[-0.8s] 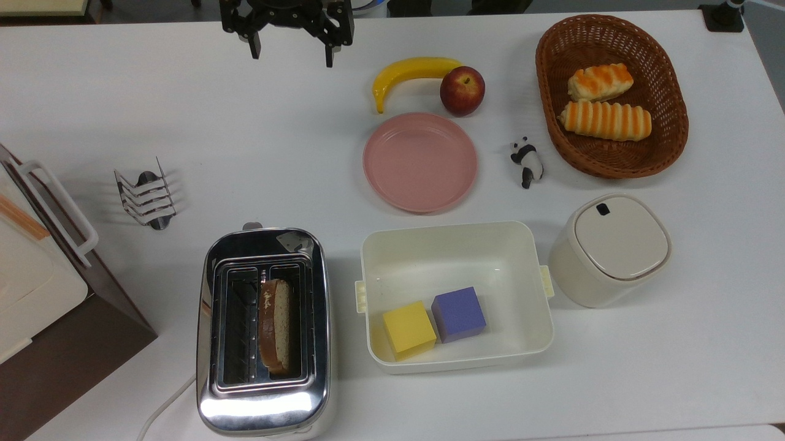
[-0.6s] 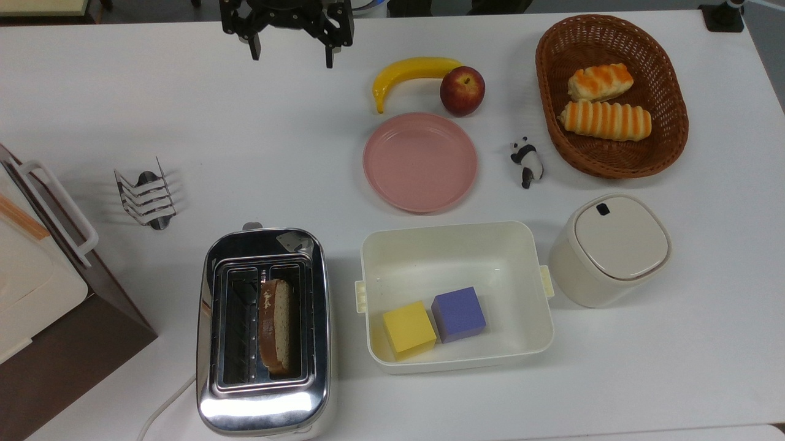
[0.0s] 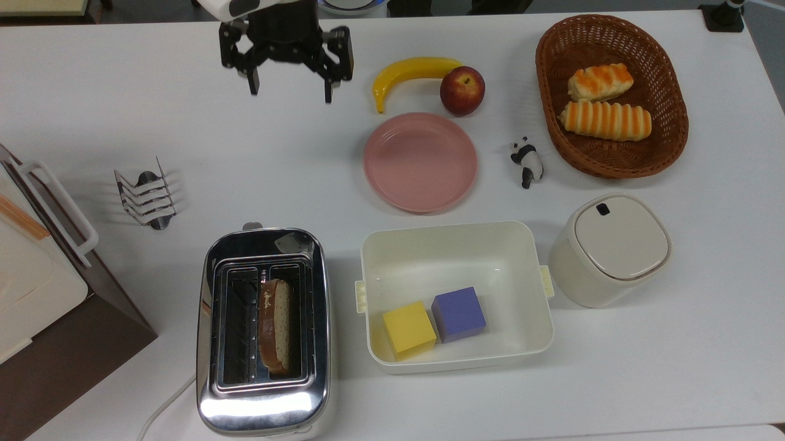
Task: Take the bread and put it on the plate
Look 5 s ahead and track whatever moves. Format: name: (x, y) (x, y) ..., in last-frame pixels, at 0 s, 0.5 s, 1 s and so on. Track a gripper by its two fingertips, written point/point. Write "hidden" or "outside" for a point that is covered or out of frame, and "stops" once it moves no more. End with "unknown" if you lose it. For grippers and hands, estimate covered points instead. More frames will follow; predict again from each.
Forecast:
slice of bread: (275, 326) (275, 326) (275, 326) (275, 326) (276, 326) (265, 320) (243, 294) (309, 211) (384, 146) (430, 104) (437, 152)
gripper: (258, 92)/(326, 99) (253, 170)/(323, 177) (258, 238)/(326, 245) (255, 283)/(309, 289) (269, 297)/(294, 300) (261, 289)/(269, 290) (238, 249)/(247, 250) (286, 181)/(294, 182) (378, 125)/(385, 124) (422, 82)/(429, 79) (423, 122)/(449, 110)

